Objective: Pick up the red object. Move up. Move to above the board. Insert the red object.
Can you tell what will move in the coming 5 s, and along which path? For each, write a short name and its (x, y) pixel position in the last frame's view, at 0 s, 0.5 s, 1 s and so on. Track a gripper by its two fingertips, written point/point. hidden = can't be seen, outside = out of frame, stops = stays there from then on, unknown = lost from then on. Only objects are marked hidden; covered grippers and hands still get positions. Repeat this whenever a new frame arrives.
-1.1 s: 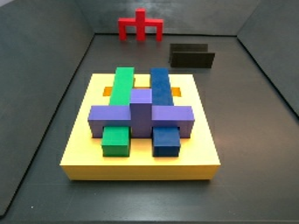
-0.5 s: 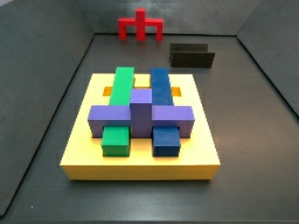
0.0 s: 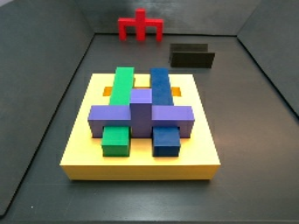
red three-legged block: (141, 25) (141, 25) (141, 25) (141, 25) (140, 25) (138, 24) (137, 24) (139, 23) (138, 10) hidden hidden
robot gripper: outside (127, 3)/(153, 3) (126, 10)/(152, 11) (125, 15)/(151, 16) (127, 16)/(149, 17) (129, 16)/(146, 17) (131, 16)/(143, 17) (134, 15)/(144, 16) (132, 2)/(144, 3) outside outside

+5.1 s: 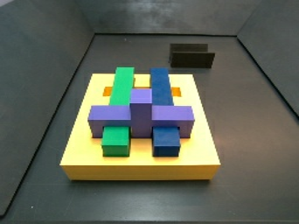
red three-legged block: hidden hidden (142, 1) (143, 4) (143, 13) (141, 40) (140, 50) (142, 54) (141, 60) (140, 65) (142, 69)
robot gripper: outside outside outside outside outside (128, 34)/(152, 34) (128, 38)/(152, 39) (131, 43)/(154, 43) (131, 49)/(153, 50) (130, 54)/(152, 55) (131, 58)/(153, 59)

